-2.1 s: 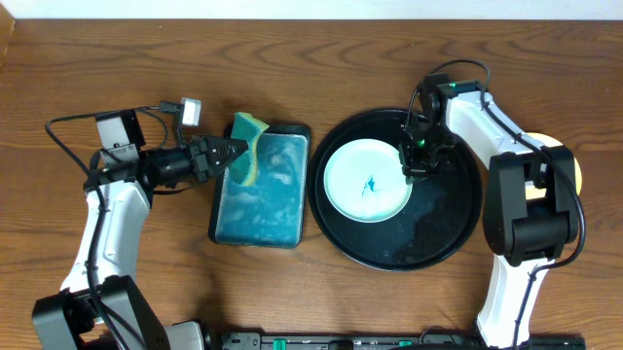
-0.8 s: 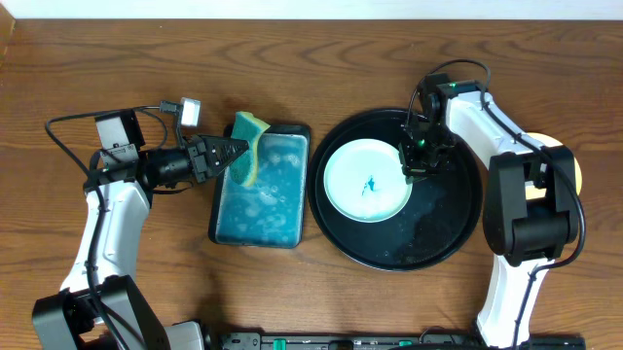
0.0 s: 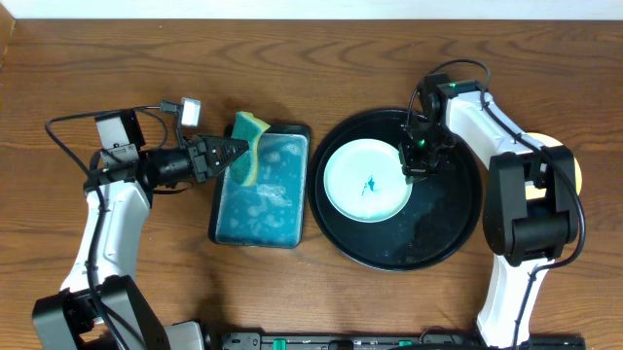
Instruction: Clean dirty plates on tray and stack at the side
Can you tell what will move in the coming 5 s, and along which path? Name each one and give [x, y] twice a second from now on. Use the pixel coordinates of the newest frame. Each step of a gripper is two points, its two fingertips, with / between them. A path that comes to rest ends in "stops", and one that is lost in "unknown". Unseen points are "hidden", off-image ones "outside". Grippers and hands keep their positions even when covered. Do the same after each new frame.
green and yellow sponge: [247, 149] [259, 159] [259, 167] [269, 162] [311, 147] [369, 167] [366, 162] [358, 156] [368, 168] [362, 173] [339, 162]
robot's left gripper: [245, 144]/[246, 144] [266, 157]/[268, 157] [256, 157]/[258, 157] [255, 160]/[258, 160] [319, 132]/[322, 132] [371, 162]/[374, 163] [369, 181]/[372, 182] [345, 163]/[348, 163] [368, 164]/[370, 164] [353, 176]/[355, 176] [337, 154]/[340, 154]

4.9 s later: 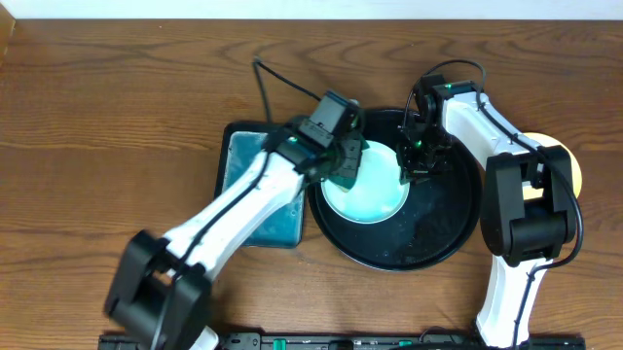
green and yellow sponge: [347, 161] [288, 167] [274, 182] stops
pale mint plate: [365, 181] [365, 181] [365, 181] [395, 156] [418, 143] [429, 132] [428, 130] [419, 130] [419, 124] [419, 119] [464, 118]
robot's left gripper: [344, 154]/[347, 155] [286, 161]/[288, 161] [265, 173]/[283, 174] [262, 174]/[286, 174] [273, 183]/[275, 183] [262, 177]/[284, 177] [261, 178]/[284, 178] stops
robot's right gripper: [403, 182]/[412, 182] [404, 177]/[404, 177] [406, 180]/[406, 180] [439, 150]/[439, 150] [462, 134]/[462, 134] [483, 121]/[483, 121] [465, 115]/[465, 115] [452, 111]/[452, 111] [456, 107]/[456, 107] [454, 103]/[454, 103] [504, 119]/[504, 119]

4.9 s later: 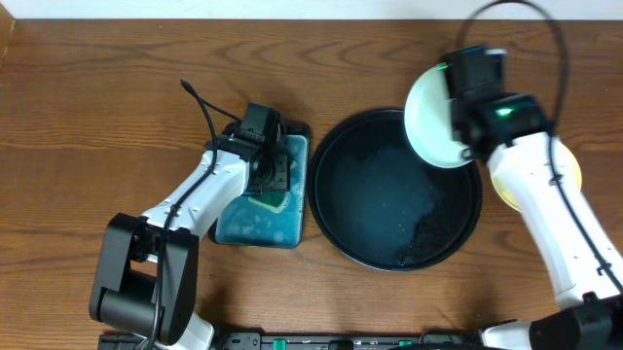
pale mint plate: [450, 116] [521, 126] [551, 174] [542, 175] stops
robot's left gripper: [261, 179]/[284, 179] [264, 185]/[278, 185] [266, 183]/[269, 183] [252, 184]/[272, 183] [251, 186]/[275, 184] [264, 190]/[267, 190] [243, 172]/[274, 170] [196, 201]/[233, 188] [187, 200]/[227, 189] [176, 207]/[223, 198] [176, 207]/[223, 198]
robot's right gripper: [494, 113]/[494, 113] [568, 146]/[568, 146] [594, 201]/[594, 201] [579, 193]/[595, 209] [555, 172]/[573, 189] [539, 165]/[557, 180] [495, 149]/[520, 157] [454, 152]/[500, 152] [463, 154]/[515, 150] [471, 189]/[528, 185] [469, 200]/[525, 197]

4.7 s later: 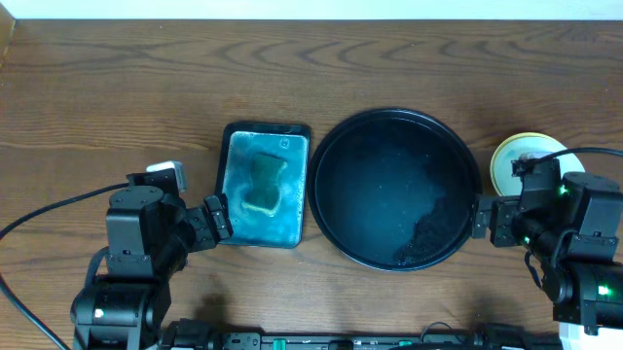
robot's left gripper: [176, 207]/[223, 198] [176, 207]/[223, 198] [176, 207]/[223, 198] [176, 208]/[224, 199] [176, 208]/[224, 199] [176, 209]/[224, 199] [176, 209]/[224, 199] [176, 209]/[224, 199] [177, 215]/[224, 209] [181, 194]/[229, 197] [186, 197]/[233, 202]
robot's right gripper: [470, 197]/[526, 194] [469, 200]/[525, 197] [482, 187]/[544, 182] [490, 176]/[558, 172] [469, 192]/[528, 188] [455, 201]/[509, 195] stops

